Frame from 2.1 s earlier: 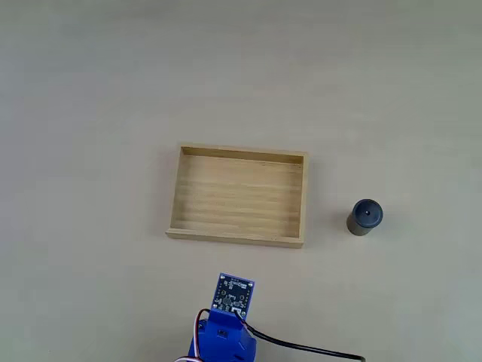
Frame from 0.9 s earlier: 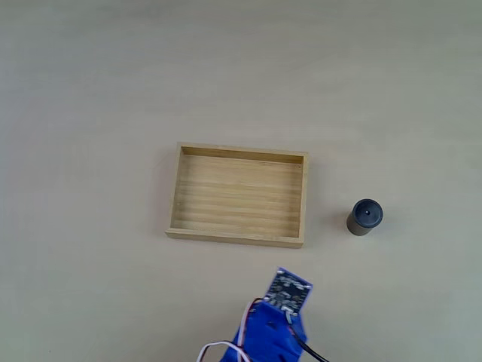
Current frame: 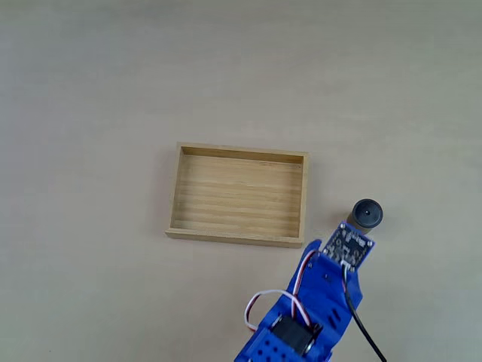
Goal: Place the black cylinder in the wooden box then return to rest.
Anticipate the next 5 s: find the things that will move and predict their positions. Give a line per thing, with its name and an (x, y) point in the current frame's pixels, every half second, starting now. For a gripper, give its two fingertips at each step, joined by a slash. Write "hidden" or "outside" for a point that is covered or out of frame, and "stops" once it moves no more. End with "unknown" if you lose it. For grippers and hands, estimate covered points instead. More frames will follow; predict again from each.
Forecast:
black cylinder: (364, 217) (364, 217) hidden hidden hidden hidden hidden hidden hidden hidden (283, 169)
blue robot gripper: (319, 239)/(358, 260) (328, 228)/(367, 246) (335, 220)/(374, 238) (341, 213)/(379, 232) (347, 207)/(384, 226) (350, 206)/(384, 224) (352, 204)/(383, 222) (355, 201)/(384, 218) (359, 198)/(386, 213) (336, 164)/(368, 175) (269, 155)/(303, 159)

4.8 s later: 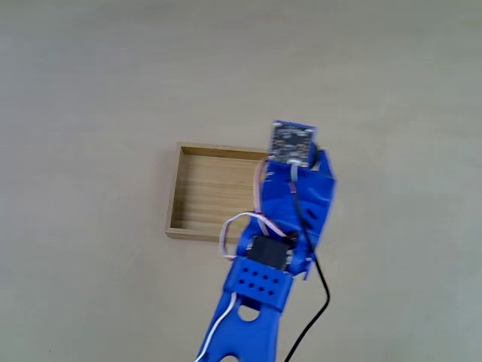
black cylinder: (304, 160) (252, 182) (244, 185) (242, 189) (246, 194) stops
blue robot gripper: (290, 146)/(325, 150) (237, 170)/(271, 171) (229, 173)/(262, 175) (227, 177)/(260, 179) (232, 181)/(265, 183) (229, 182)/(266, 184) (225, 182)/(266, 184) (220, 178)/(265, 181) (217, 195)/(265, 200) (215, 235)/(257, 244) (228, 262)/(250, 267)

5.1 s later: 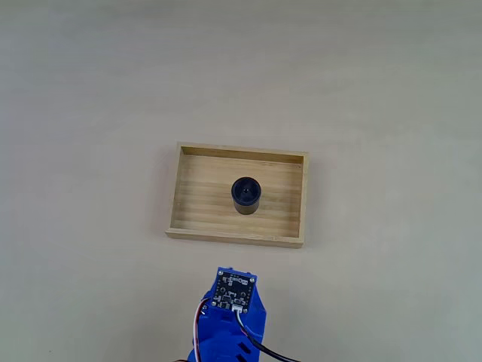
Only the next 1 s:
blue robot gripper: (230, 268)/(249, 272) (236, 281)/(245, 284) (236, 292)/(243, 293)

